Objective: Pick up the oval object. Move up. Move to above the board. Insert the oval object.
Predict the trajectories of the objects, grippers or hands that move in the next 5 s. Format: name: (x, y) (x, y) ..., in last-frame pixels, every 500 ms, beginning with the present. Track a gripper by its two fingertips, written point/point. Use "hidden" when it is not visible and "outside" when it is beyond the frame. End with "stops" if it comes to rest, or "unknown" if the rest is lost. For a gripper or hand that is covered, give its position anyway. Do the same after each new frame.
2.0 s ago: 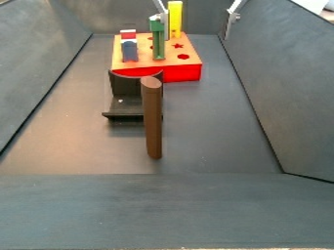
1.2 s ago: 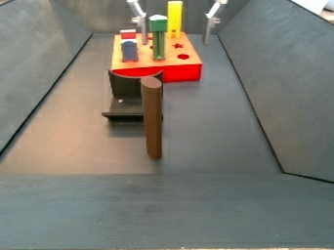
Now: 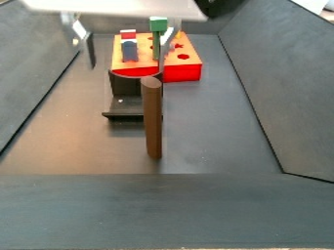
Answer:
brown oval peg: (152, 117) (152, 117) (152, 117) (152, 117) (161, 113) (164, 112) (165, 104) (163, 83) (161, 53) (159, 22) (165, 1)
gripper: (96, 68)/(156, 70) (111, 89)/(169, 81) (115, 101)/(169, 90) (137, 113)/(188, 98) (152, 107)/(174, 101) (153, 106)/(175, 99) (153, 103)/(175, 97) (150, 74)/(176, 68) (144, 29)/(176, 27) outside outside

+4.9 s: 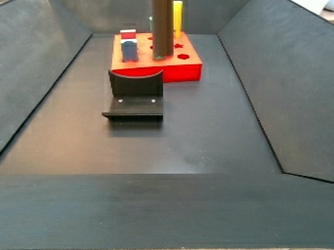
brown oval peg: (162, 1) (174, 0) (183, 0) hidden hidden hidden hidden (152, 0) (156, 0) (159, 0) (153, 1)

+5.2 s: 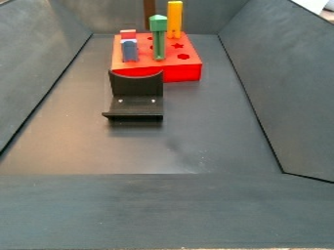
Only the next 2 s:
brown oval peg: (149, 2) (147, 5) (148, 9) (150, 14) (152, 18)
gripper: outside outside outside outside outside/(149, 0)

